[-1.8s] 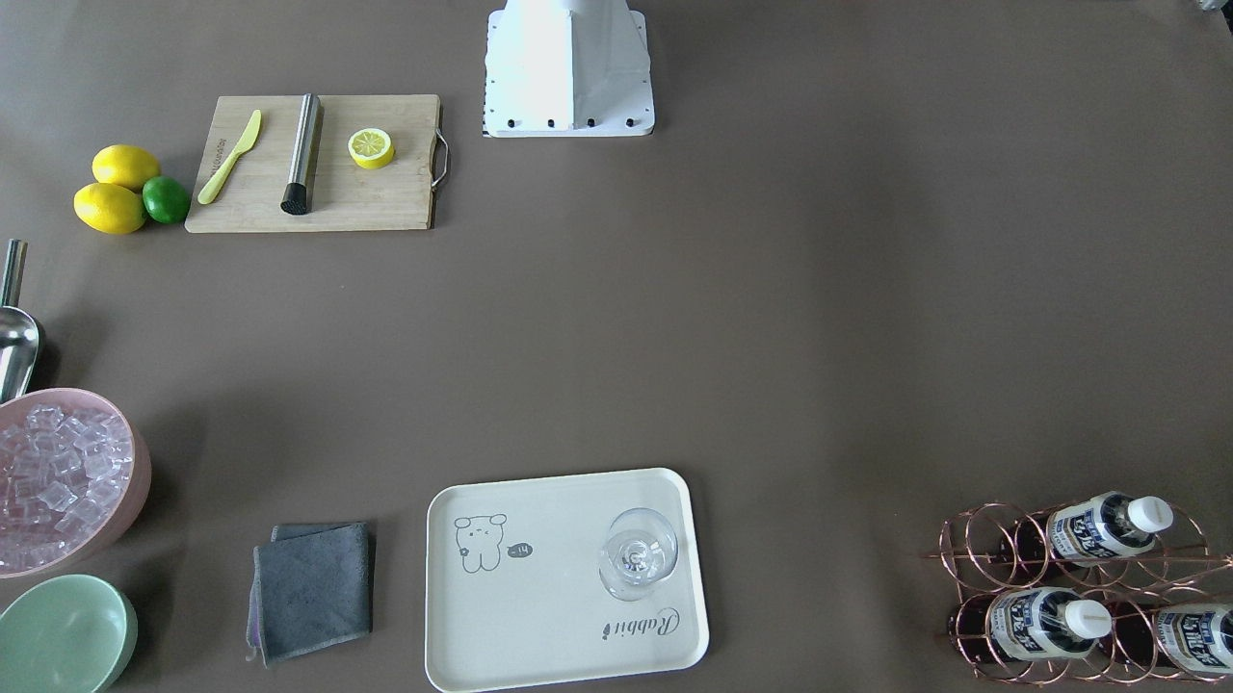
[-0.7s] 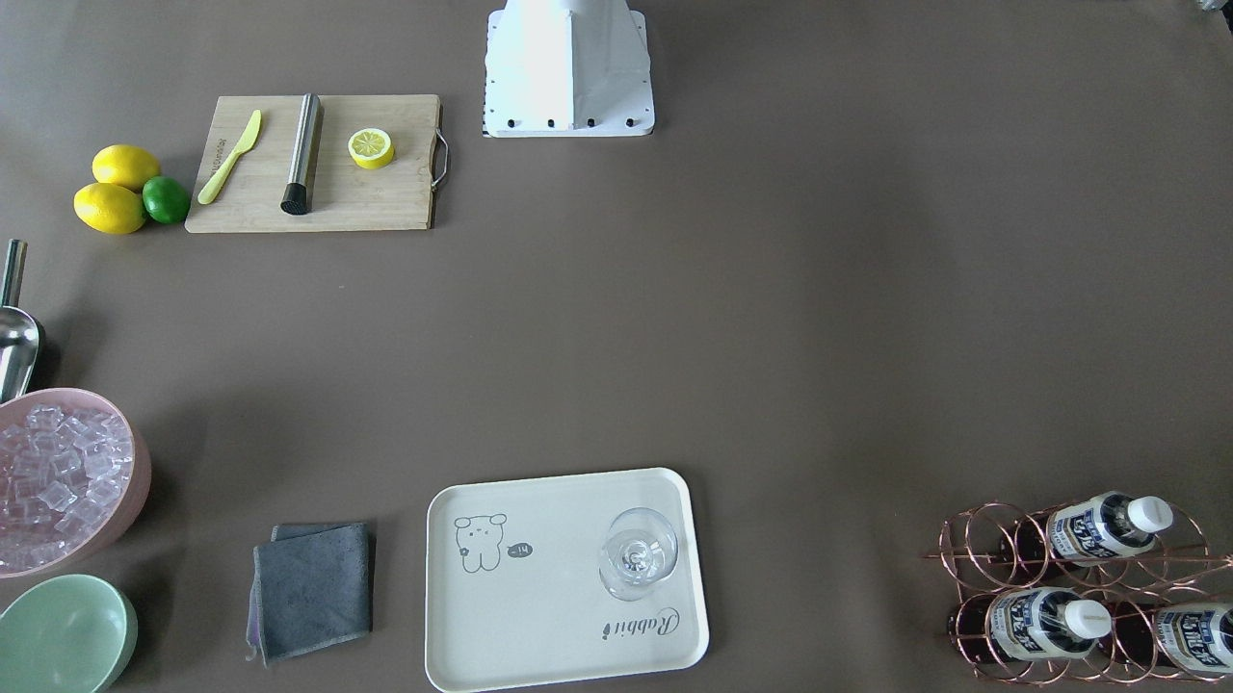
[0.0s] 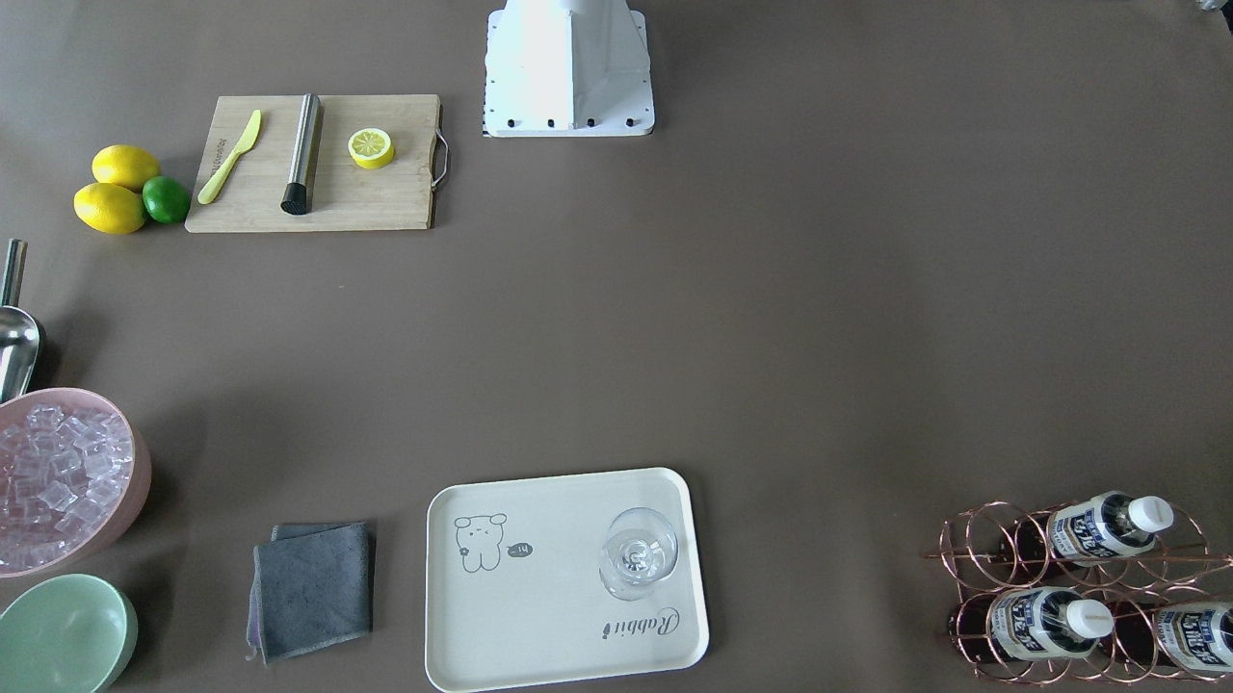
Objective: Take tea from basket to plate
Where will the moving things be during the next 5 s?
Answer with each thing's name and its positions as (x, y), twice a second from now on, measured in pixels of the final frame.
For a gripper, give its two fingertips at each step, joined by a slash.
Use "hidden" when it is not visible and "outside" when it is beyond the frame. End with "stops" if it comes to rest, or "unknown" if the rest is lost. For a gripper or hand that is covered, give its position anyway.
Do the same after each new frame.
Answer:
copper wire basket: (1102, 589) (1102, 589) (1102, 589) (1102, 589) (1102, 589) (1102, 589) (1102, 589) (1102, 588) (1111, 582) (1129, 572) (1112, 506)
tea bottle with white cap: (1027, 624) (1027, 624) (1027, 624) (1027, 624) (1027, 624) (1027, 624) (1027, 624) (1027, 624) (1041, 618) (1072, 607) (1051, 541)
tea bottle with white cap: (1087, 531) (1087, 531) (1087, 531) (1087, 531) (1087, 531) (1087, 531) (1087, 531) (1086, 531) (1097, 523) (1124, 506) (1105, 438)
tea bottle with white cap: (1189, 637) (1189, 637) (1189, 637) (1189, 637) (1189, 637) (1189, 637) (1189, 637) (1189, 636) (1200, 630) (1225, 618) (1212, 546)

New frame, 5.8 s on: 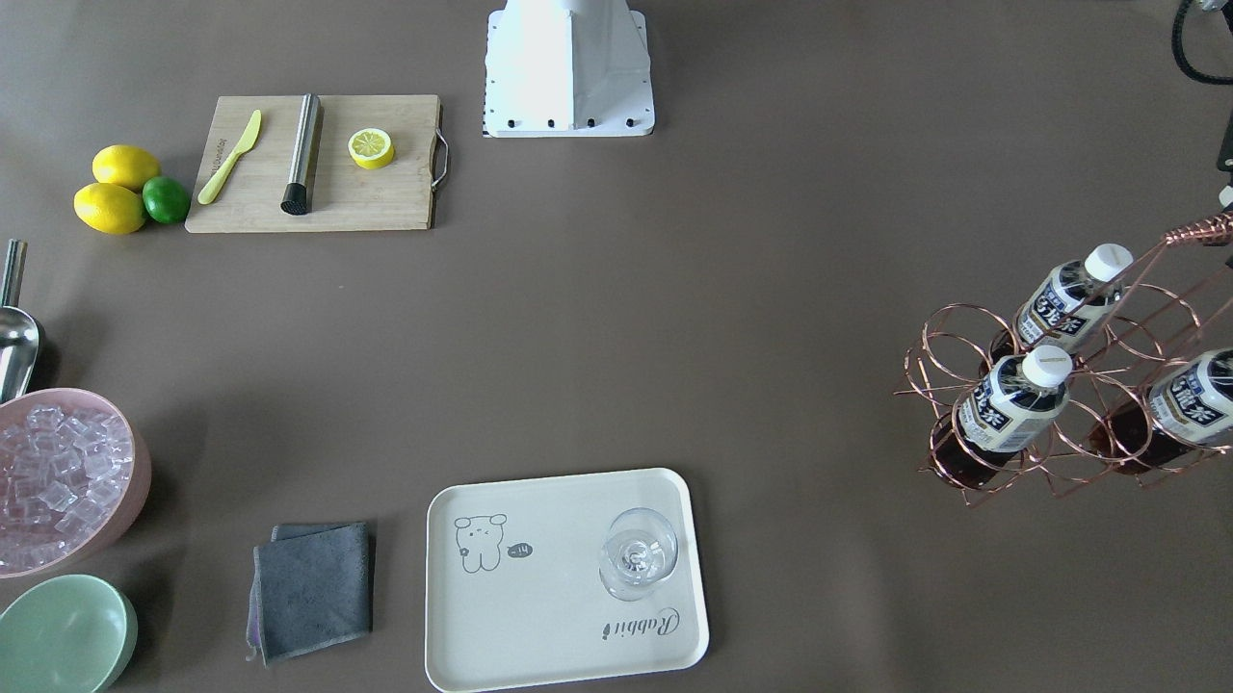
copper wire basket: (1071, 381) (846, 276) (651, 219) (568, 195) (568, 193) (557, 195) (557, 204) (568, 215) stops
tea bottle with white cap: (1000, 418) (768, 318) (576, 253) (496, 228) (497, 230) (489, 232) (490, 242) (501, 256) stops
tea bottle with white cap: (1058, 314) (844, 230) (653, 185) (570, 166) (566, 164) (555, 165) (553, 173) (561, 187) stops
tea bottle with white cap: (1179, 410) (935, 321) (727, 259) (640, 228) (640, 220) (629, 221) (628, 229) (638, 239) stops
robot's left gripper: outside/(1212, 249) (927, 196)/(917, 179) (644, 119)/(642, 104) (571, 96)/(569, 81) (571, 95)/(569, 80) (574, 99)/(570, 84) (582, 114)/(578, 99) (581, 127)/(577, 112) stops
robot's right gripper: outside outside outside outside outside (107, 272)/(48, 264) (265, 298)/(205, 275) (409, 314)/(345, 284) (494, 289)/(428, 266) (522, 259)/(459, 242) (522, 243)/(478, 232)

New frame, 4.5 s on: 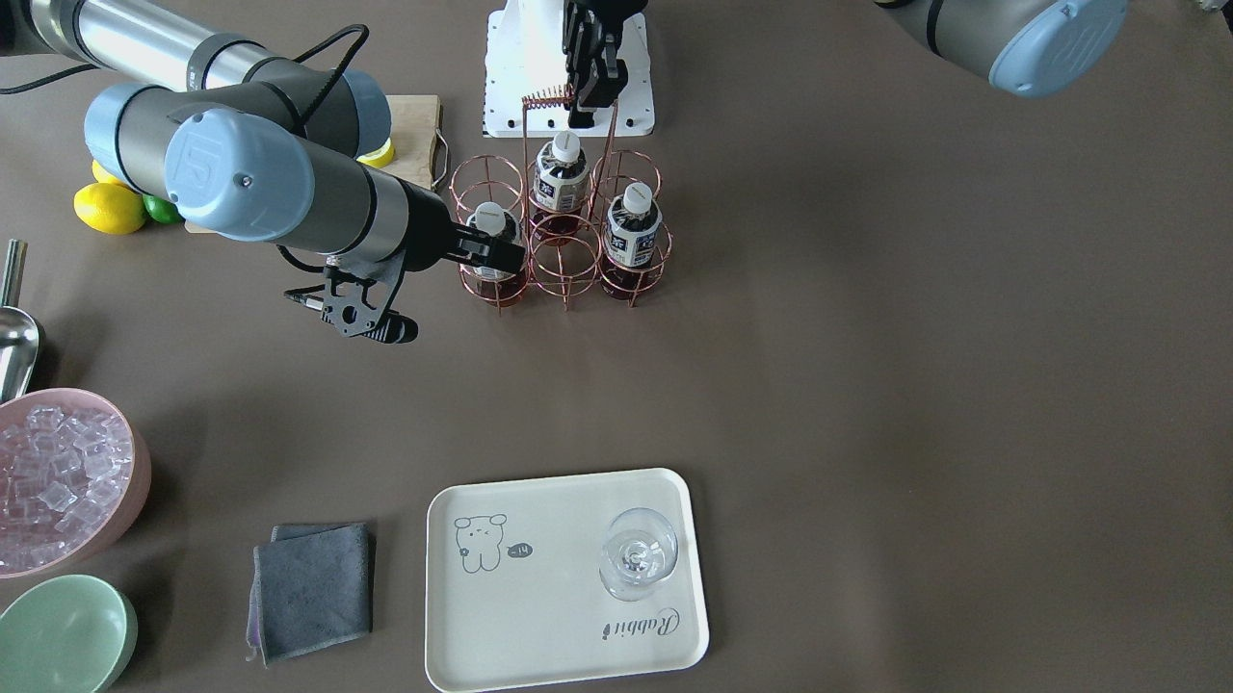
copper wire basket: (561, 214) (565, 216) (568, 218) (572, 220) (574, 228) (576, 236) (576, 247) (577, 251) (578, 255) (589, 259) (633, 265)
tea bottle with white cap: (493, 252) (497, 256) (501, 260) (505, 264) (507, 272) (508, 278) (500, 270) (489, 306) (477, 341) (461, 400) (442, 482)
tea bottle with white cap: (559, 187) (561, 188) (563, 189) (565, 191) (566, 199) (566, 207) (565, 212) (569, 217) (573, 222) (587, 223) (631, 225)
tea bottle with white cap: (630, 241) (634, 240) (638, 239) (642, 239) (646, 243) (649, 248) (646, 257) (649, 265) (653, 274) (668, 278) (717, 285)
robot's left gripper: (580, 129)/(576, 115) (579, 131)/(575, 116) (580, 132)/(576, 117) (581, 132)/(577, 117) (581, 134)/(577, 120) (582, 135)/(577, 121) (584, 139)/(580, 124) (590, 146)/(586, 132) (599, 157)/(594, 143) (629, 160)/(622, 145) (689, 144)/(681, 129)
robot's right gripper: (520, 262)/(457, 244) (521, 244)/(477, 233) (528, 235)/(478, 223) (530, 227)/(487, 217) (519, 222)/(494, 217) (517, 219)/(492, 214) (504, 195)/(478, 189) (487, 173)/(460, 166) (488, 215)/(460, 204) (450, 344)/(423, 328) (441, 426)/(414, 410)

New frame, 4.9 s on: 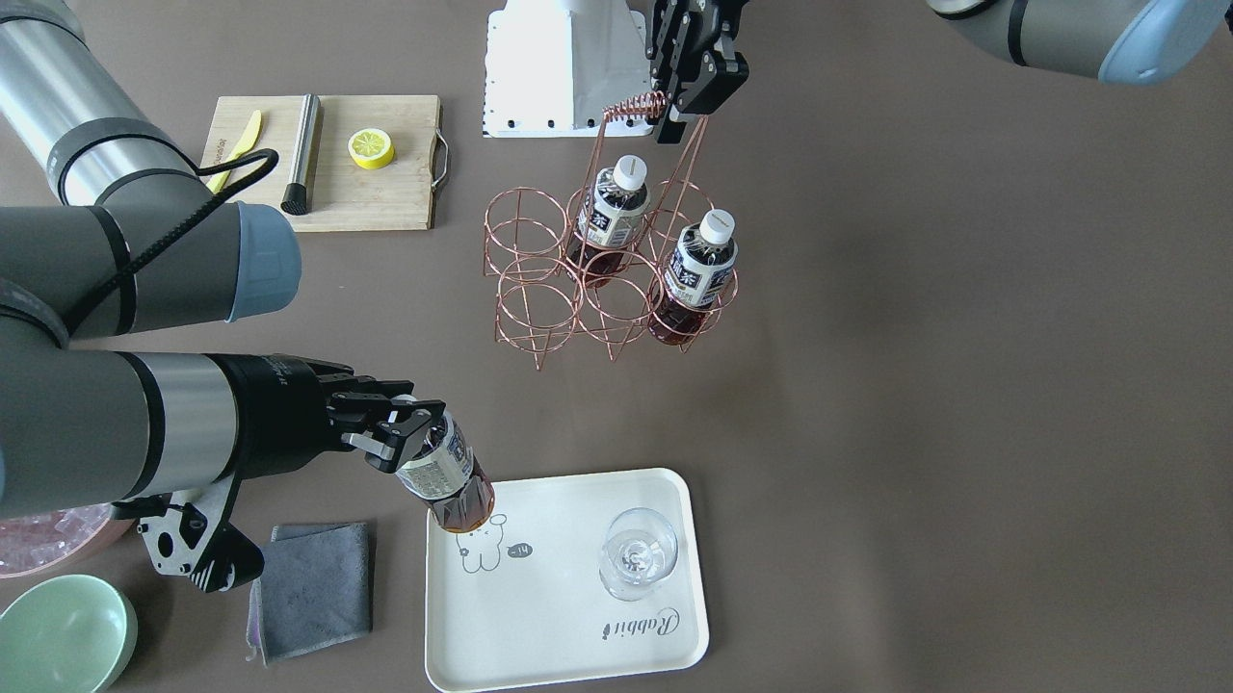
copper wire basket: (611, 260) (689, 278) (825, 343) (965, 412) (1105, 482) (1153, 521) (1152, 537) (1144, 550) (1137, 563) (1130, 575) (1123, 587)
tea bottle with white cap: (443, 470) (440, 512) (453, 525) (468, 536) (483, 546) (497, 552) stops
tea bottle with white cap: (609, 219) (684, 239) (820, 301) (961, 366) (1103, 432) (1154, 472) (1154, 491) (1148, 506) (1141, 519) (1134, 532) (1127, 545)
tea bottle with white cap: (694, 277) (776, 304) (913, 366) (1055, 431) (1197, 495) (1228, 536) (1230, 561) (1229, 583) (1224, 598) (1219, 613) (1214, 628)
robot's left gripper: (668, 145)/(660, 130) (760, 159)/(750, 144) (919, 198)/(907, 182) (1158, 260)/(1135, 243) outside outside outside outside outside outside outside
robot's right gripper: (442, 411)/(414, 395) (441, 458)/(413, 442) (452, 483)/(424, 469) (479, 489)/(450, 478) (489, 490)/(459, 479) (499, 491)/(454, 476) (507, 493)/(447, 473) (522, 461)/(459, 445) (466, 432)/(397, 418) (371, 382)/(288, 381) (196, 297)/(105, 306)

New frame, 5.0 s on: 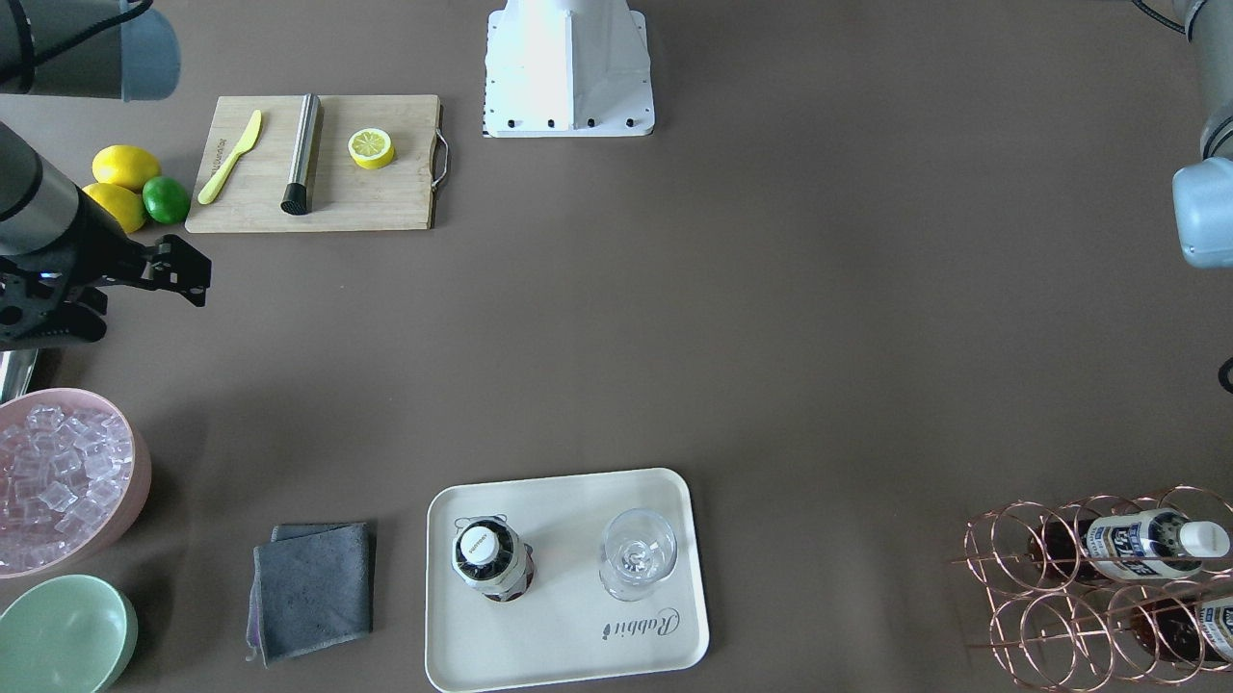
tea bottle with white cap: (1127, 545) (1116, 543) (1105, 542) (1098, 539) stops
tea bottle with white cap: (1214, 628) (1203, 626) (1192, 624) (1186, 623) stops
robot's right gripper: (200, 298)/(109, 307) (12, 226)/outside outside outside outside outside outside outside stops

